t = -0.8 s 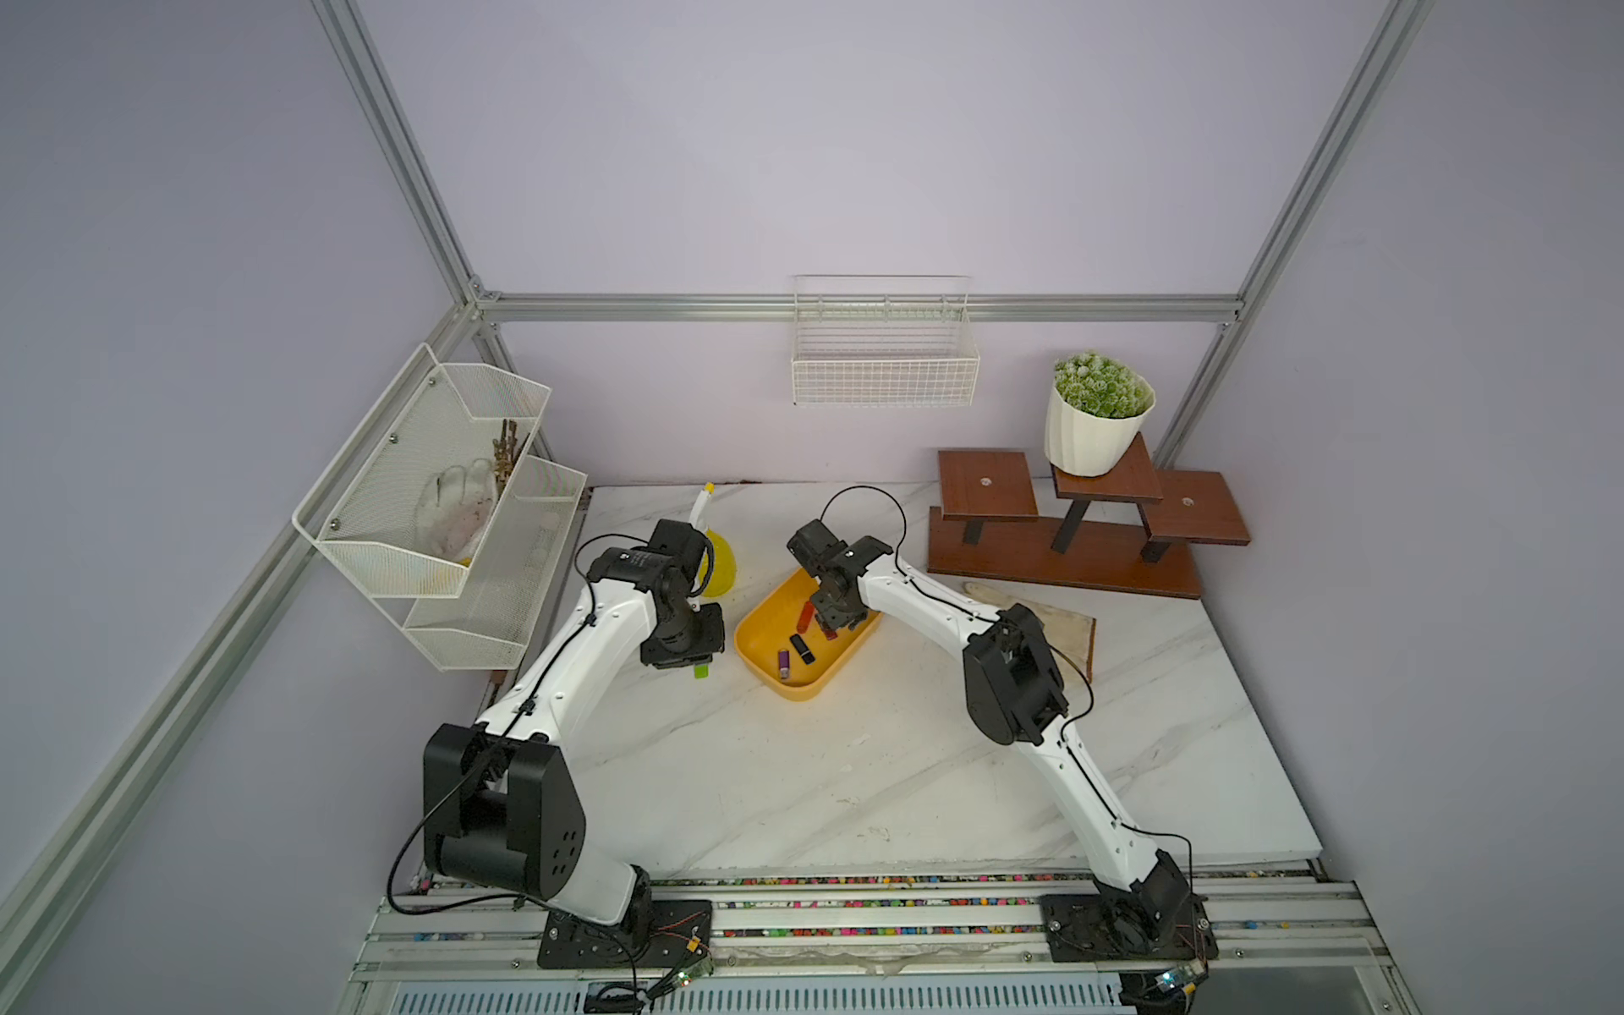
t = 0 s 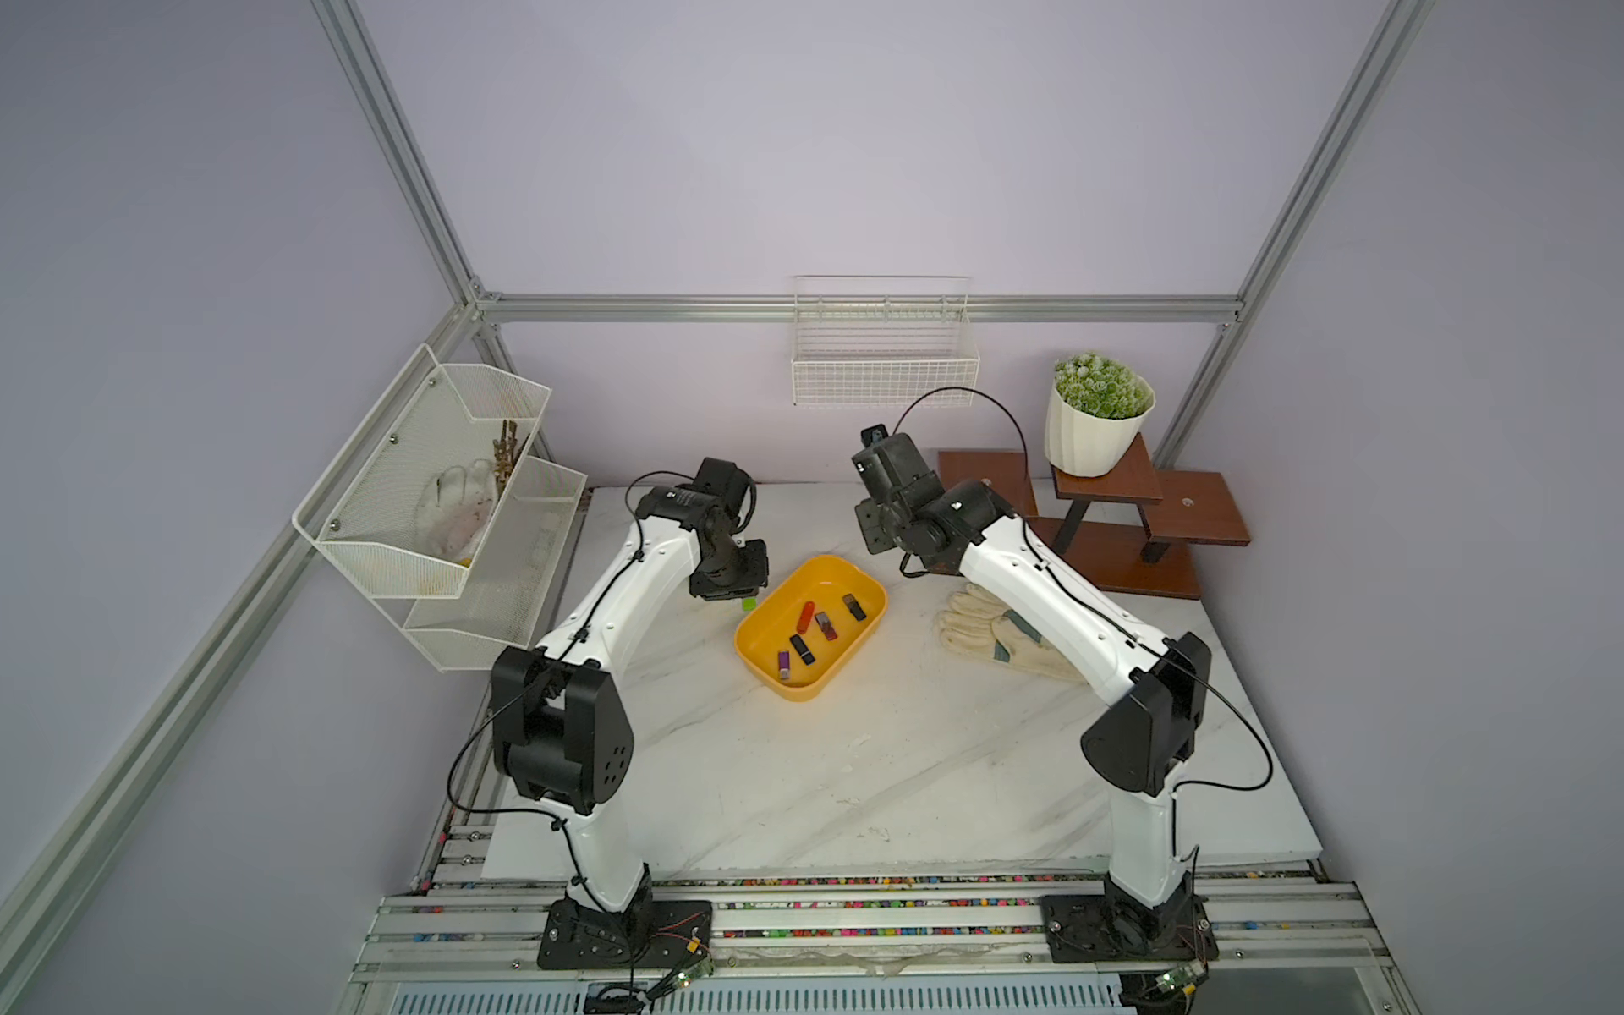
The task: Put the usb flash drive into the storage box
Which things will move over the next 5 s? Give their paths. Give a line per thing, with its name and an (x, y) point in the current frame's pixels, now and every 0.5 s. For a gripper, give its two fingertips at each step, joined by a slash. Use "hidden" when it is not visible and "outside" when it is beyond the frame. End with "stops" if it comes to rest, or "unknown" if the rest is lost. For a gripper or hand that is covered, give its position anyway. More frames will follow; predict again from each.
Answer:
green usb flash drive: (749, 601) (787, 600) (825, 599) stops
robot's left gripper: (747, 592)/(757, 590) (814, 578)/(824, 577) (833, 599)/(842, 597) (833, 603)/(842, 601) (834, 604)/(843, 602) (834, 598)/(843, 596) (832, 599)/(841, 598) (831, 599)/(842, 597) (829, 599)/(844, 597) (823, 584)/(838, 582) (710, 559)/(750, 554)
robot's right gripper: (876, 515)/(899, 507) (941, 568)/(965, 563) (963, 568)/(987, 564) (966, 578)/(990, 574) (965, 582)/(989, 579) (963, 586)/(987, 582) (963, 586)/(987, 582) (962, 587)/(986, 583) (961, 588)/(986, 585) (963, 590)/(988, 586) (974, 599)/(1025, 596)

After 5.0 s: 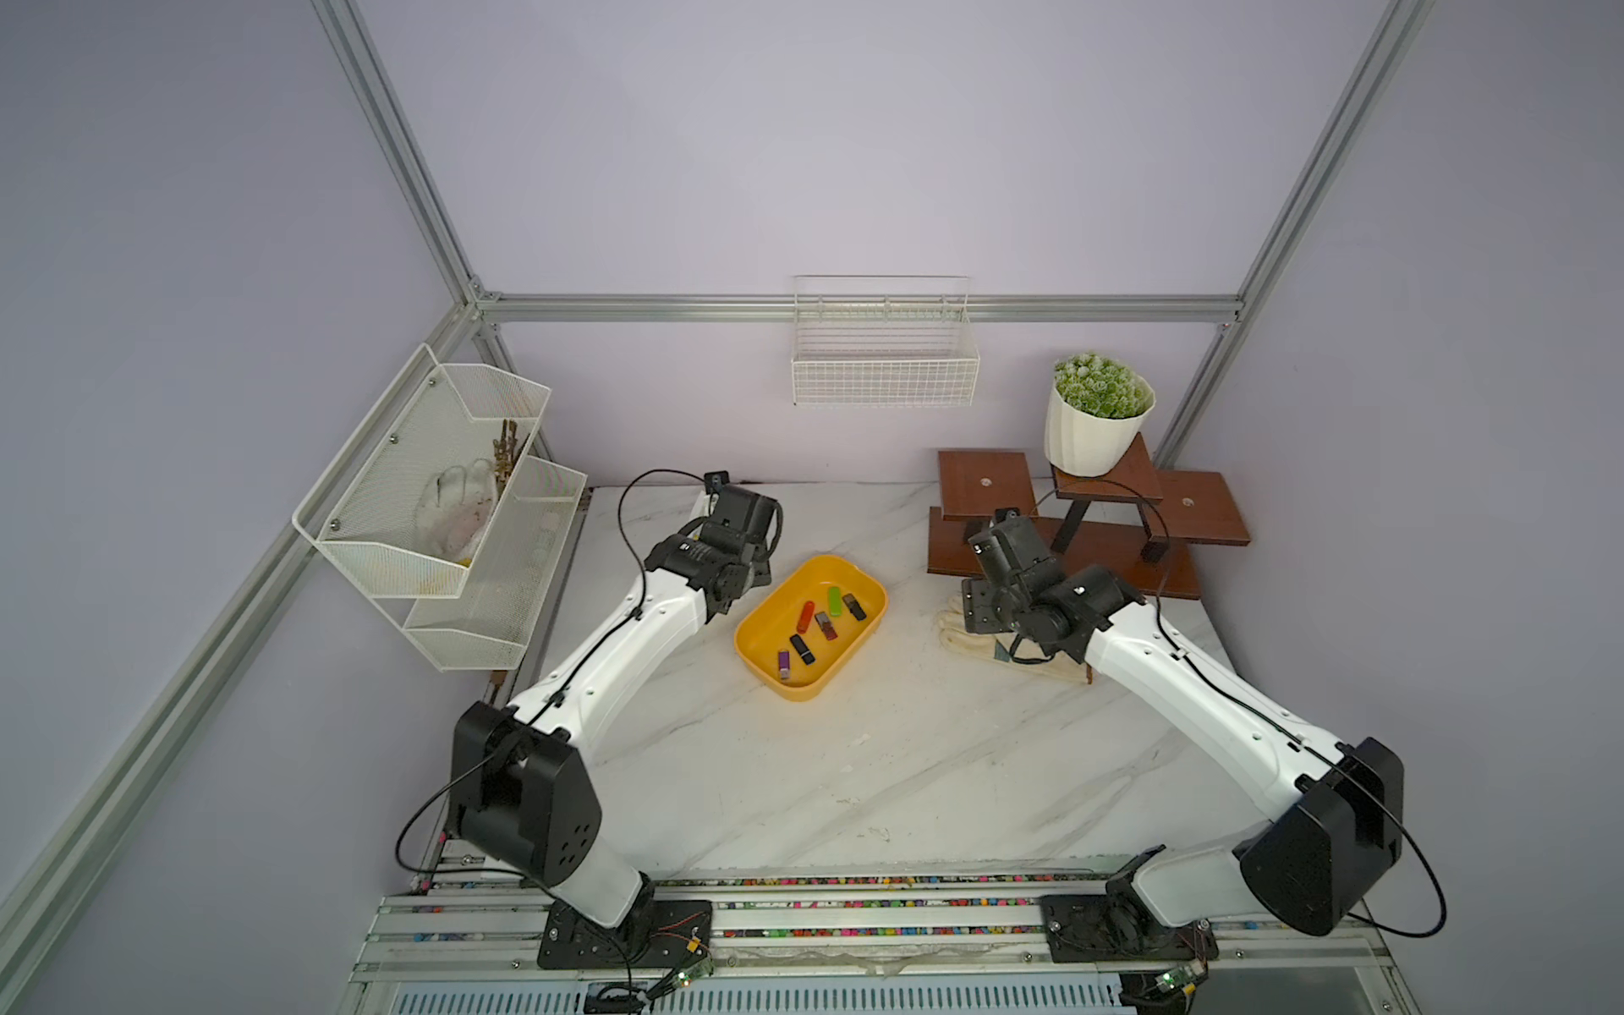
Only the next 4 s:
robot's left gripper: (710, 559)/(751, 554) (582, 639)/(649, 614) (588, 651)/(652, 632) (599, 630)/(663, 617) stops
robot's right gripper: (974, 599)/(1025, 596) (1014, 606)/(1085, 615) (1039, 619)/(1109, 635) (1082, 636)/(1150, 663) (1055, 616)/(1123, 633) (1037, 612)/(1104, 619) (1030, 624)/(1094, 623) (1032, 600)/(1095, 603) (1032, 602)/(1095, 605)

